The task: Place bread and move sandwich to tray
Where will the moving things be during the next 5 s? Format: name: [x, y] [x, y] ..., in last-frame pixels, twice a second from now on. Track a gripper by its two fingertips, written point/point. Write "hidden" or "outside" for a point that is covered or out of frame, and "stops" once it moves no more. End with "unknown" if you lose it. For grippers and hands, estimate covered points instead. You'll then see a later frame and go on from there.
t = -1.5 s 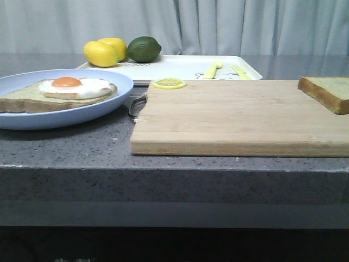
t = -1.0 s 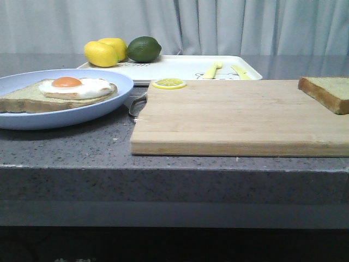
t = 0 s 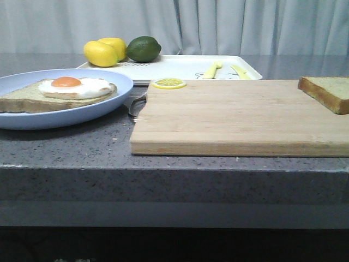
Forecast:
plain bread slice: [342, 94] [342, 94] [342, 94] [342, 94] [342, 94] [342, 94] [341, 94] [334, 81] [214, 1] [120, 41] [45, 73]
robot's right gripper: outside outside outside outside outside outside outside outside outside [104, 15]/[108, 21] [91, 48]/[102, 65]

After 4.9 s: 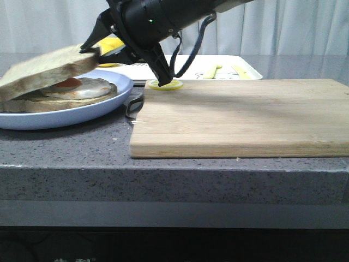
plain bread slice: [45, 73] [44, 75] [44, 77] [44, 78] [44, 78] [44, 78] [44, 78] [39, 77] [66, 61] [100, 41] [131, 29]
blue plate: [48, 99] [48, 99] [48, 99] [48, 99] [48, 99] [48, 99] [48, 99] [44, 100] [70, 83] [106, 61] [136, 47]
bread slice with fried egg: [57, 96] [57, 96] [57, 96] [57, 96] [57, 96] [57, 96] [57, 96] [52, 97] [78, 81] [111, 60] [140, 46]
robot's left gripper: outside outside outside outside outside outside outside outside outside [11, 19]/[13, 18] [97, 39]/[99, 38]
robot's right gripper: [93, 49]/[101, 62] [109, 32]/[123, 52] [240, 1]/[240, 1] outside outside outside stops

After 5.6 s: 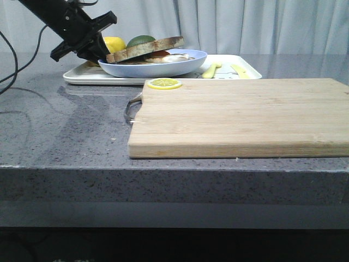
robot's left gripper: [115, 66]/[116, 66] [114, 63]/[124, 56] [111, 35]/[113, 34] outside outside outside outside outside outside outside outside

